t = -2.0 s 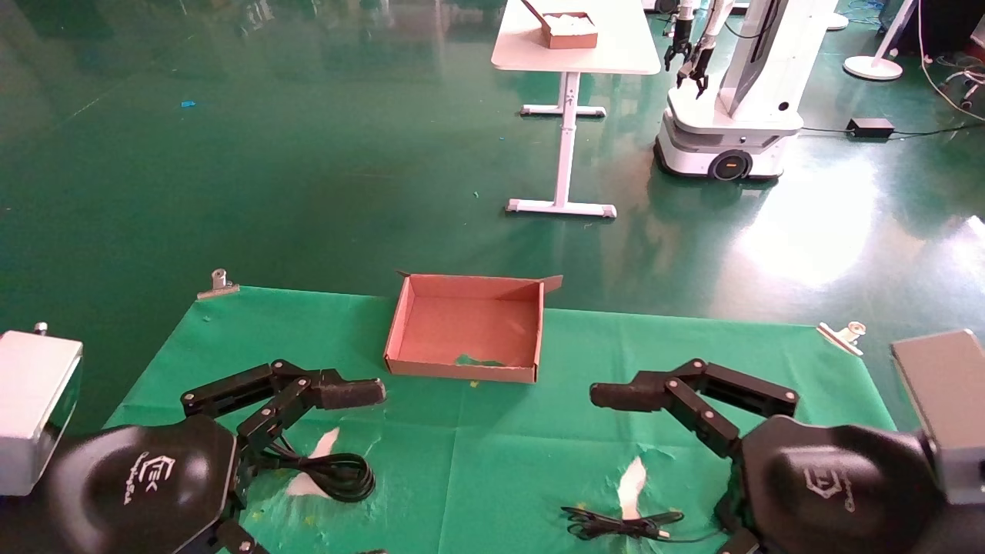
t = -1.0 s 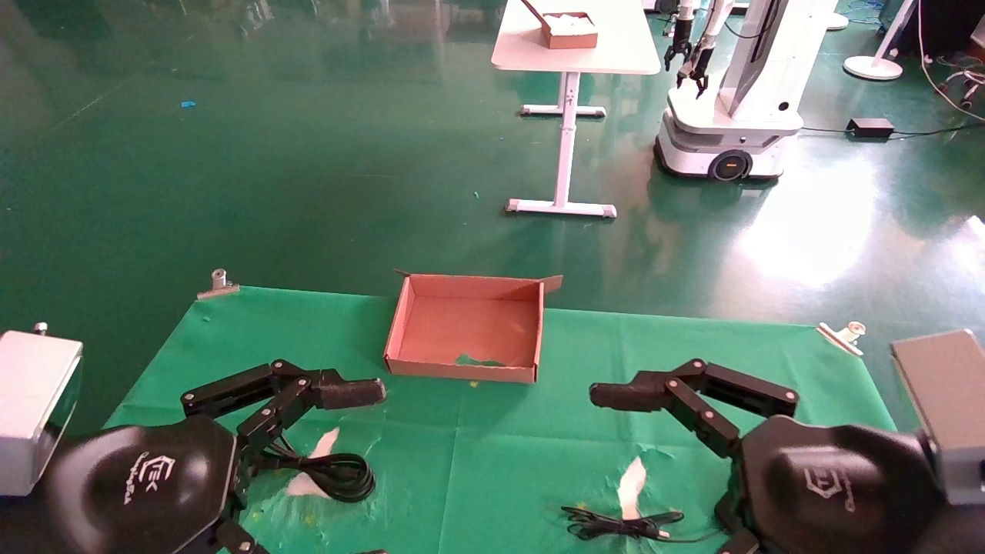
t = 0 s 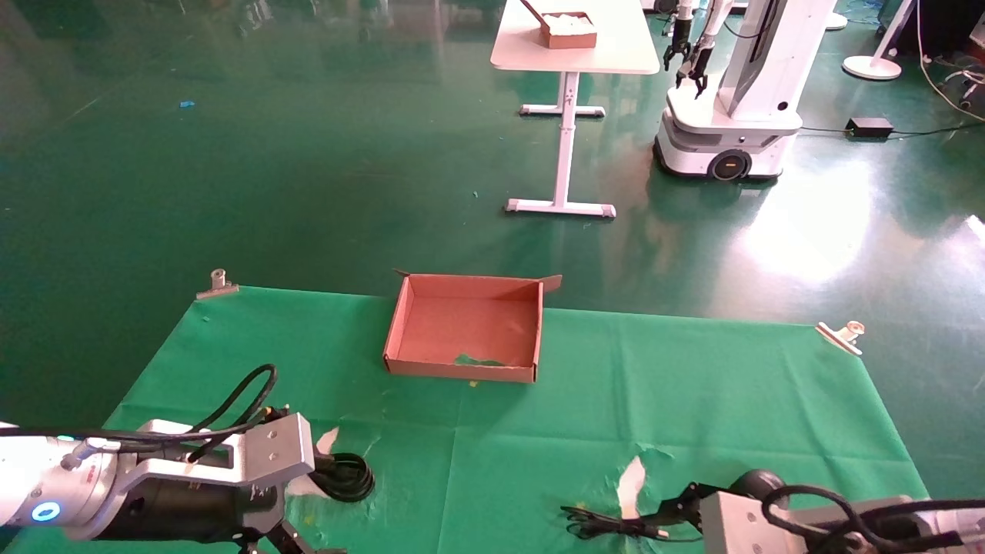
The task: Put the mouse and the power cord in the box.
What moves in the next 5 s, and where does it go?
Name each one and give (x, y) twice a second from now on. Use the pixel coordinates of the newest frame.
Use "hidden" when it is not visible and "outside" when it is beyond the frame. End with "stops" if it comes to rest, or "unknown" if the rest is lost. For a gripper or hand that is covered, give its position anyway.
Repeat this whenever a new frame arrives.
black coiled power cord: (317, 471) (317, 471) (317, 471) (317, 471) (317, 471) (317, 471) (318, 469) (320, 461) (320, 456) (323, 460) (385, 410)
black wired mouse: (753, 506) (753, 506) (753, 506) (753, 506) (753, 506) (753, 506) (753, 506) (753, 506) (753, 506) (752, 503) (741, 483)
robot's left gripper: (319, 511) (310, 465) (299, 455) (300, 455) (300, 455) (300, 455) (302, 455) (304, 455) (305, 455) (309, 456) (345, 410)
robot's right gripper: outside outside outside (676, 551) (634, 505) (616, 505) (615, 506) (612, 506) (611, 507) (621, 483) (642, 393)

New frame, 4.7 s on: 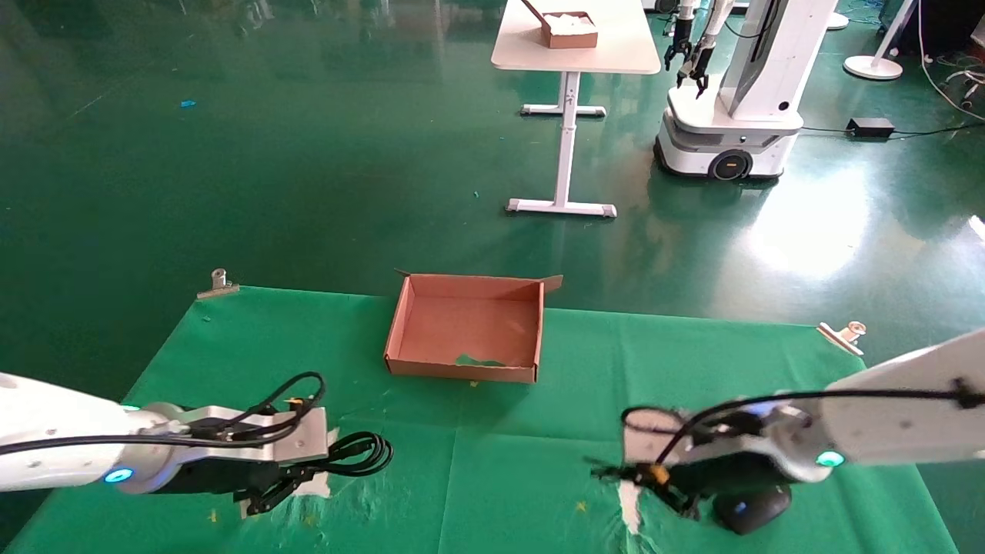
black coiled power cord: (325, 462) (425, 375) (480, 320) (466, 312) (482, 343) stops
black wired mouse: (751, 502) (734, 470) (723, 448) (723, 442) (691, 412) (668, 402) (516, 322) (470, 341) (463, 349) stops
robot's left gripper: (311, 452) (393, 372) (460, 320) (457, 322) (451, 318) (313, 297) (236, 316) stops
robot's right gripper: (632, 450) (647, 366) (682, 339) (704, 328) (698, 320) (650, 275) (499, 233) (468, 283) (471, 286) (472, 286) (477, 305)

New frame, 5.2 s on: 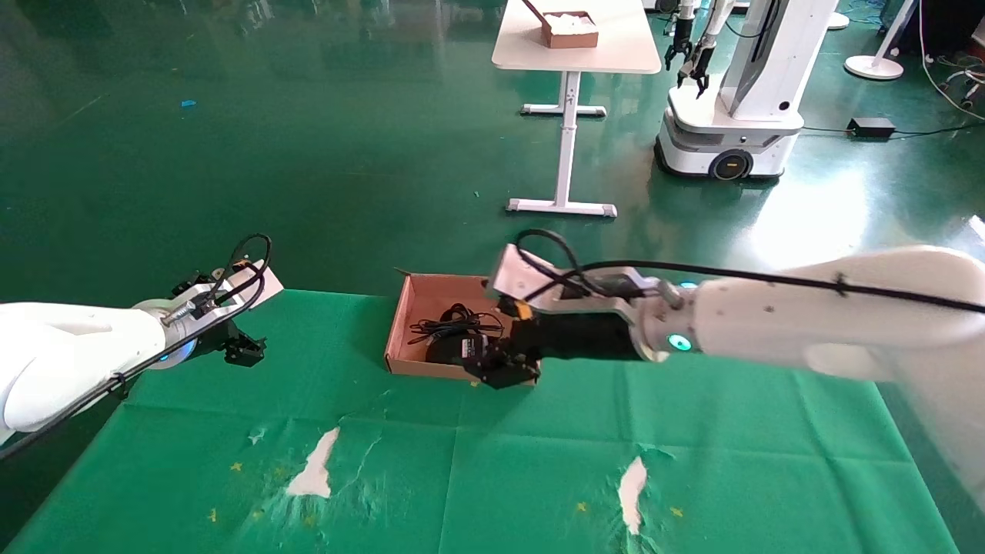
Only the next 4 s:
robot's left gripper: (235, 317) (235, 317) (246, 344) (300, 414) (356, 440) (379, 443) (334, 482) (329, 487) (335, 481)
robot's right gripper: (483, 316) (512, 338) (559, 368) (623, 438) (640, 462) stops

